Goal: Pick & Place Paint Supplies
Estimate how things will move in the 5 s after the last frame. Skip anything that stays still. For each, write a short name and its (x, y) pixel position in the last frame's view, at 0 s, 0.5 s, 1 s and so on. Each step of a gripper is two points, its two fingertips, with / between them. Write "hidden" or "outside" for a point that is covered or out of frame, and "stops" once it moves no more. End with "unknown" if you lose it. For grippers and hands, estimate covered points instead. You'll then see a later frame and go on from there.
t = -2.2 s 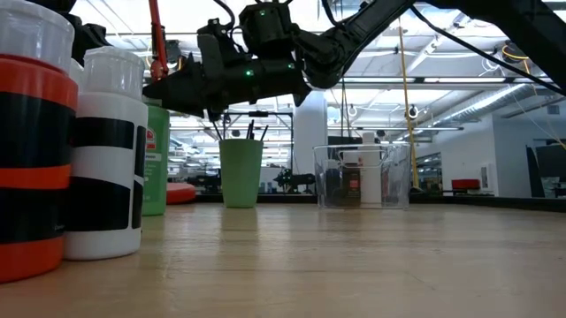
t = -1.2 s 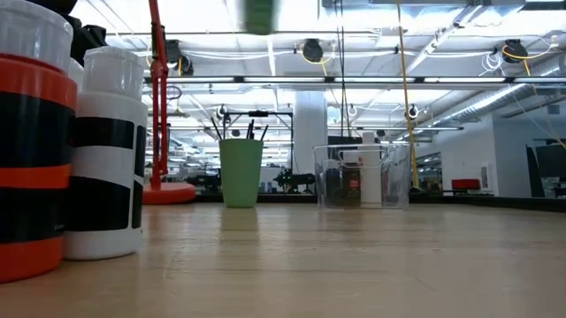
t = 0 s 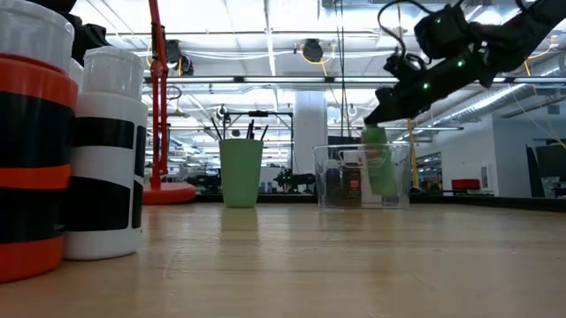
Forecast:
tall light green paint bottle: (378, 158) (380, 163) (382, 168) stops
clear plastic bin: (363, 177) (371, 177) (378, 177) stops
robot's right gripper: (369, 113)/(374, 112) (369, 130)/(375, 129) (365, 124)/(374, 123) (350, 101)/(359, 99) (375, 25)/(373, 29) (368, 69)/(366, 71) (304, 31)/(301, 34) outside/(175, 23) (155, 23)/(145, 57) (142, 67)/(134, 99) (139, 59)/(131, 91)

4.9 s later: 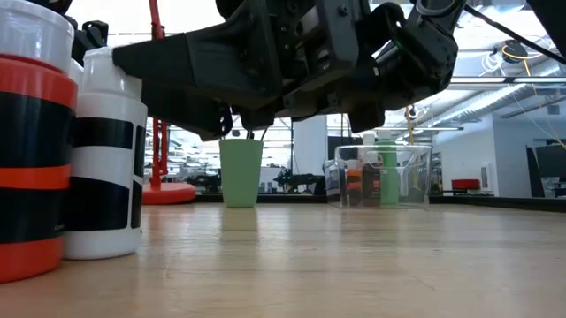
white paint bottle with black tape: (103, 154) (103, 154) (120, 113) (136, 72) (153, 32) (312, 21) (373, 81) (388, 134) (392, 161) (387, 171) (379, 180)
robot's right gripper: (139, 60)/(131, 92) (139, 61)/(129, 91) (133, 58)/(127, 87) (132, 64)/(128, 77) outside outside (371, 75)/(372, 75) (387, 103)/(390, 103) (388, 131)/(392, 131) (385, 143)/(389, 143) (382, 136)/(388, 137)

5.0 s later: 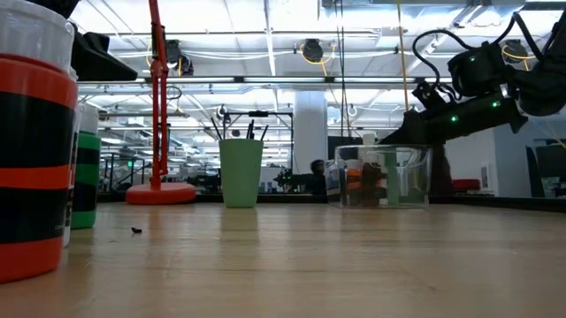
robot's left gripper: (149, 85)/(148, 85) (146, 92)/(145, 92) (141, 92)/(140, 92) (158, 60)/(158, 60) (166, 49)/(166, 48) (123, 48)/(121, 48) (53, 67)/(31, 51) (79, 112)/(34, 88) (82, 130)/(34, 107) (84, 148)/(32, 131) (69, 147)/(33, 134)
robot's right gripper: (382, 136)/(388, 137) (389, 61)/(386, 67) (413, 87)/(412, 87) (421, 60)/(421, 60) (422, 64)/(422, 64) (422, 74)/(422, 74) (422, 77)/(422, 77) (422, 79)/(422, 79) (422, 82)/(422, 82) (422, 81)/(422, 82) (423, 86)/(422, 86)

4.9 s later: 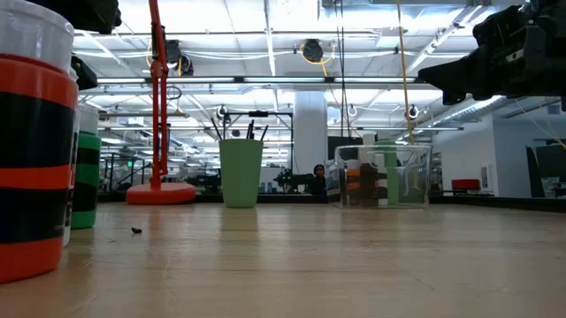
brown paint bottle with black tape: hidden hidden hidden hidden (351, 112) (348, 146) (350, 171) (351, 178) stops
robot's left gripper: (67, 148)/(21, 131) (68, 144)/(49, 137) (121, 44)/(111, 36) (313, 45)/(315, 44) (341, 94)/(344, 93) (349, 124)/(352, 124) (351, 146)/(354, 147) (334, 117)/(340, 114) outside (172, 19)/(170, 18) (185, 95)/(185, 94)
robot's right gripper: (423, 86)/(422, 86) (423, 86)/(423, 86) (423, 86)/(423, 87) (420, 80)/(420, 80) (415, 99)/(415, 99) (415, 101)/(415, 101) (415, 100)/(415, 100) (415, 100)/(415, 101) (415, 101)/(415, 101) (419, 85)/(419, 85) (429, 44)/(428, 44)

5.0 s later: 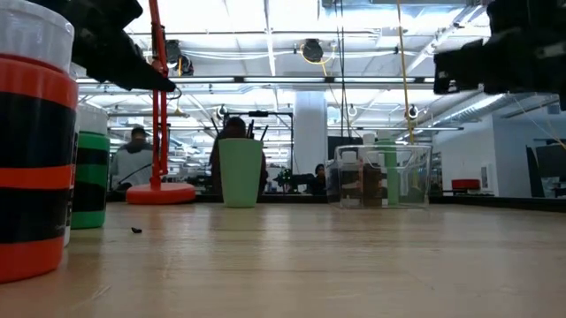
red paint bottle with black tape: (25, 143) (25, 143) (25, 143) (25, 143) (25, 143) (25, 143) (25, 143) (23, 130) (75, 117) (211, 119) (346, 121)
robot's left gripper: (185, 95)/(185, 94) (185, 93)/(184, 93) (177, 110)/(176, 109) (172, 107)/(171, 106) (169, 105)/(168, 104) (170, 107)/(169, 106) (172, 107)/(171, 106) (172, 107)/(171, 106) (171, 108)/(171, 107) (177, 106)/(177, 105) (184, 91)/(183, 91)
robot's right gripper: (429, 44)/(428, 44) (305, 1)/(305, 2) outside/(171, 4) outside/(116, 1) outside/(114, 38) outside/(98, 70) (39, 33)/(104, 86) (48, 40)/(91, 76) outside outside (395, 65)/(399, 65)

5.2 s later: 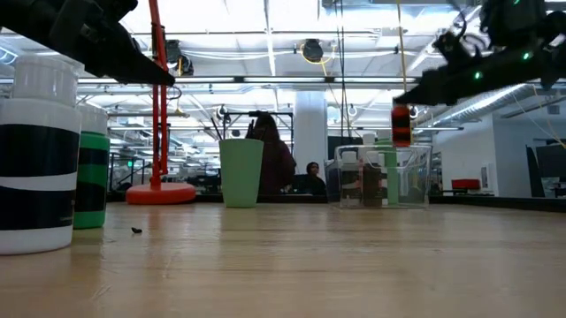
red paint bottle with black tape: (401, 122) (394, 152) (395, 172) (398, 189) (398, 197) stops
green paint bottle with black tape: (85, 167) (85, 167) (85, 167) (85, 167) (85, 167) (85, 167) (85, 167) (85, 167) (87, 167) (133, 141) (282, 39)
robot's left gripper: (184, 89)/(184, 88) (184, 91)/(183, 90) (184, 91)/(183, 90) (184, 91)/(183, 90) (182, 94)/(182, 94) (153, 56)/(150, 54) (121, 111)/(99, 105) (141, 146)/(86, 143) (137, 145)/(95, 144) (154, 135)/(138, 133) (303, 24)/(303, 18)
robot's right gripper: (396, 89)/(401, 88) (389, 122)/(393, 122) (382, 137)/(388, 137) (383, 140)/(390, 140) (390, 38)/(386, 47) (417, 72)/(417, 72) (420, 77)/(419, 77) (422, 74)/(421, 75) (422, 74)/(421, 75) (422, 74)/(421, 75) (421, 67)/(419, 67)

